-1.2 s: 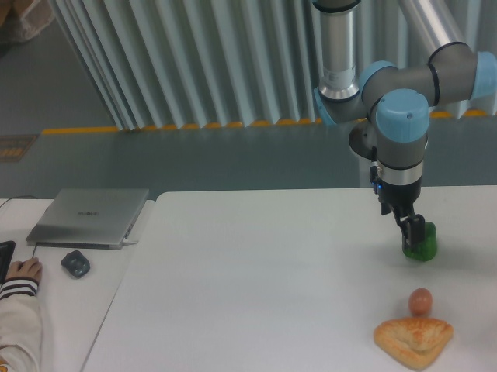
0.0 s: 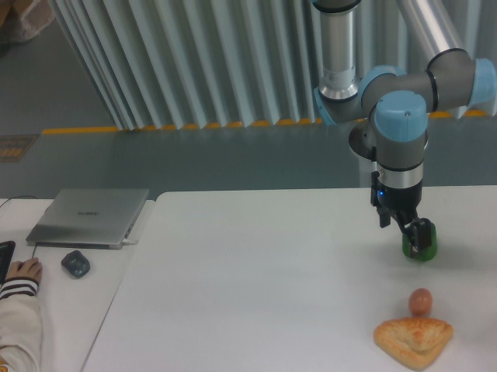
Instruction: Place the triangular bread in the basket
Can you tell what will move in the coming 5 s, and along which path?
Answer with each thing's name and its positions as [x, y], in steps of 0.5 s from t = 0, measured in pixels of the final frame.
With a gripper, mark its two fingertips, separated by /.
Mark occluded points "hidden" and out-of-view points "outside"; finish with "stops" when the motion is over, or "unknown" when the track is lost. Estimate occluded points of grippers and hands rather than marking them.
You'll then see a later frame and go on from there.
gripper: [412, 253]/[386, 226] [416, 271]/[381, 249] [432, 290]/[394, 270] [434, 308]/[395, 289] [443, 315]/[404, 296] [442, 323]/[404, 304] [442, 321]/[400, 307] [440, 325]/[398, 312] [441, 325]/[399, 315] [442, 330]/[399, 321] [433, 333]/[409, 328]

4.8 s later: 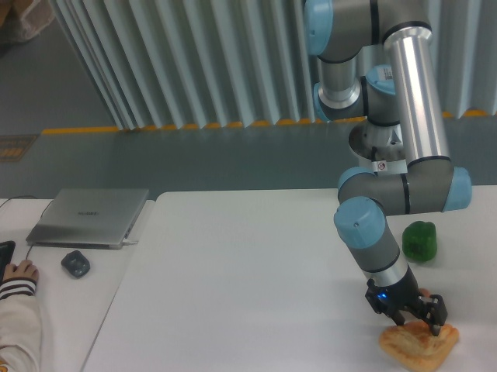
triangular golden bread: [419, 346] [421, 345] [424, 331] hidden hidden hidden hidden hidden hidden hidden hidden
gripper: [437, 333]/[406, 327] [430, 331]/[412, 327] [435, 317]/[415, 312] [465, 281]/[446, 272] outside outside outside outside outside [472, 255]/[444, 224] [431, 232]/[406, 200]

